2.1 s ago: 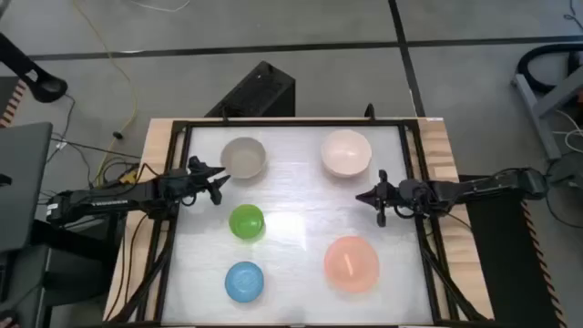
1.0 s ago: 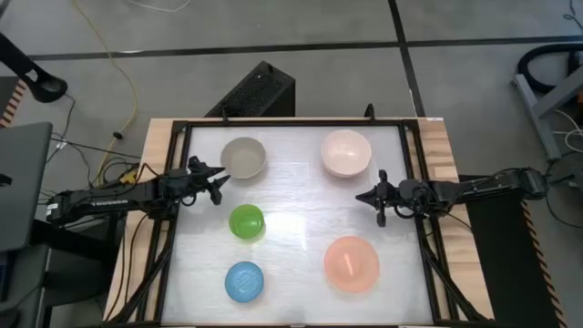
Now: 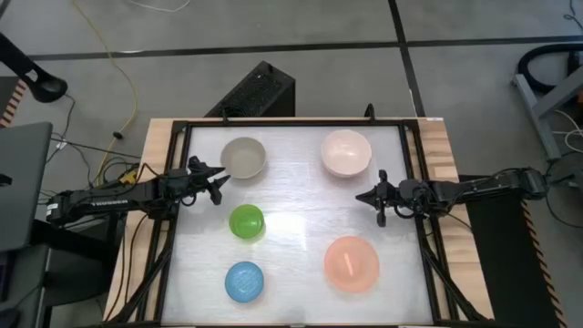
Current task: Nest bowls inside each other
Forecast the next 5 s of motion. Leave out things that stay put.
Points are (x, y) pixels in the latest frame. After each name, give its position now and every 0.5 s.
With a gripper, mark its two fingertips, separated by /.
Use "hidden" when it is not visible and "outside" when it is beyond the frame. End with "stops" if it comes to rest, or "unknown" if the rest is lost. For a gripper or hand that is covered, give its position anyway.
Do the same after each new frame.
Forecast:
peach bowl: (352, 264) (352, 264) (352, 264) (352, 264) (352, 264) (352, 264) (352, 264) (352, 264) (352, 264) (350, 253) (347, 191)
robot's right gripper: (355, 199)/(356, 197) (355, 198)/(355, 197) (353, 195)/(354, 194) (356, 180)/(356, 179) (340, 194)/(340, 192) (343, 231)/(344, 224) (353, 243)/(357, 227) (355, 246)/(359, 232) (353, 246)/(355, 236) (352, 232)/(352, 232) (354, 171)/(354, 171)

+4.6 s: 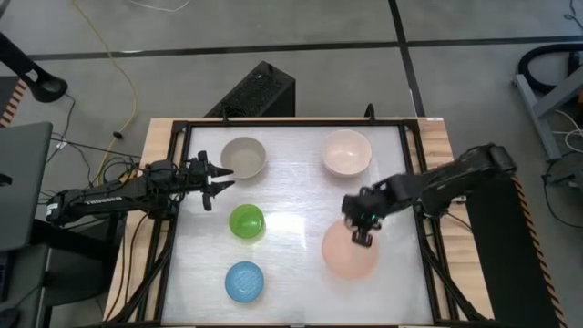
peach bowl: (350, 250) (346, 176) (347, 148) (348, 148) (347, 150) (343, 152) stops
robot's right gripper: (352, 225)/(352, 224) (356, 158)/(357, 158) (361, 135)/(361, 134) (363, 139)/(363, 139) (360, 144)/(363, 143) (357, 143)/(362, 140) (357, 143)/(360, 140) (356, 149)/(356, 148) (337, 130)/(337, 130) (328, 131)/(328, 131) (343, 149)/(343, 149)

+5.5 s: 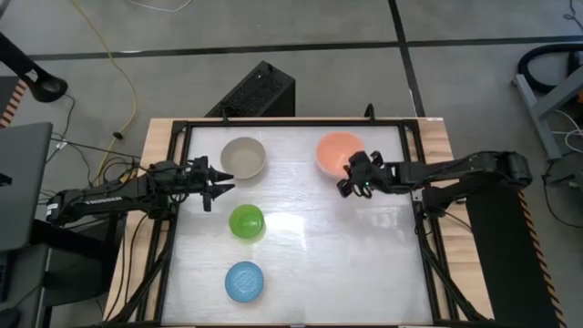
grey bowl: (243, 158) (243, 158) (243, 158) (243, 158) (243, 158) (243, 158) (243, 158) (246, 163) (251, 151) (288, 145) (333, 143)
robot's right gripper: (343, 167)/(344, 167) (347, 170)/(347, 169) (344, 169)/(344, 168) (307, 150)/(308, 150) (265, 139)/(270, 135) (261, 143)/(272, 135) (258, 153)/(268, 144) (264, 152)/(265, 151) (265, 137)/(265, 137) (314, 118)/(314, 118) (353, 131)/(353, 131)

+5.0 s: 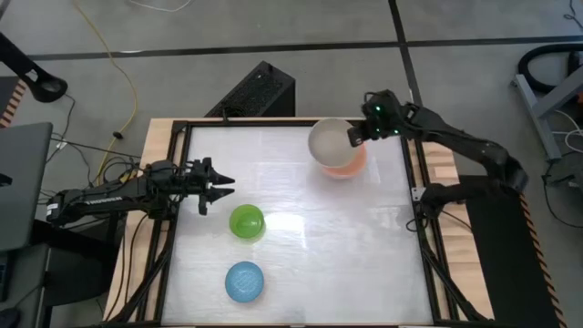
grey bowl: (333, 143) (338, 144) (341, 149) stops
robot's right gripper: (353, 131)/(353, 131) (358, 134)/(358, 134) (360, 139)/(360, 139) (359, 140)/(363, 138) (352, 132)/(359, 129) (340, 133)/(340, 133) (341, 134)/(341, 134) (348, 134)/(348, 134) (343, 135)/(343, 135) (318, 168)/(318, 167) (289, 233)/(289, 232)

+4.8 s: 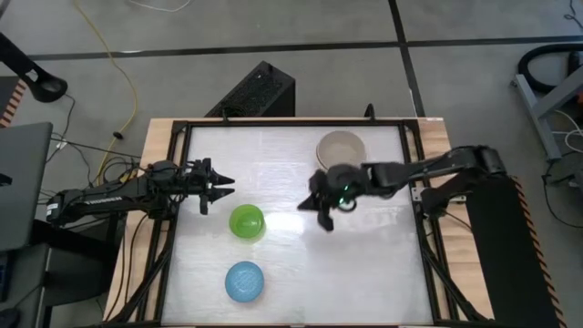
blue bowl: (244, 282) (244, 282) (244, 282) (244, 282) (244, 282) (249, 281) (251, 276) (268, 247) (309, 189) (340, 142) (337, 144)
robot's right gripper: (299, 208)/(299, 207) (272, 258)/(272, 255) (254, 271)/(254, 259) (249, 274)/(249, 256) (249, 274)/(250, 257) (250, 267)/(250, 261) (246, 264)/(246, 263) (263, 245)/(263, 244) (311, 167)/(312, 166) (345, 135)/(346, 134) (343, 137)/(344, 137)

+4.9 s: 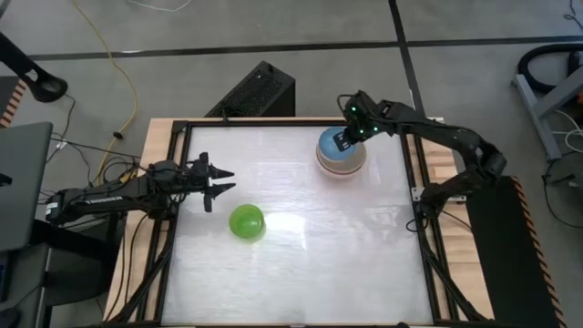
robot's right gripper: (343, 137)/(344, 137) (342, 138)/(343, 138) (346, 143)/(346, 143) (348, 141)/(349, 140) (350, 143)/(351, 143) (349, 143)/(352, 142) (350, 145)/(354, 143) (347, 146)/(356, 142) (339, 138)/(348, 133) (298, 170)/(304, 160) (262, 206)/(267, 194)

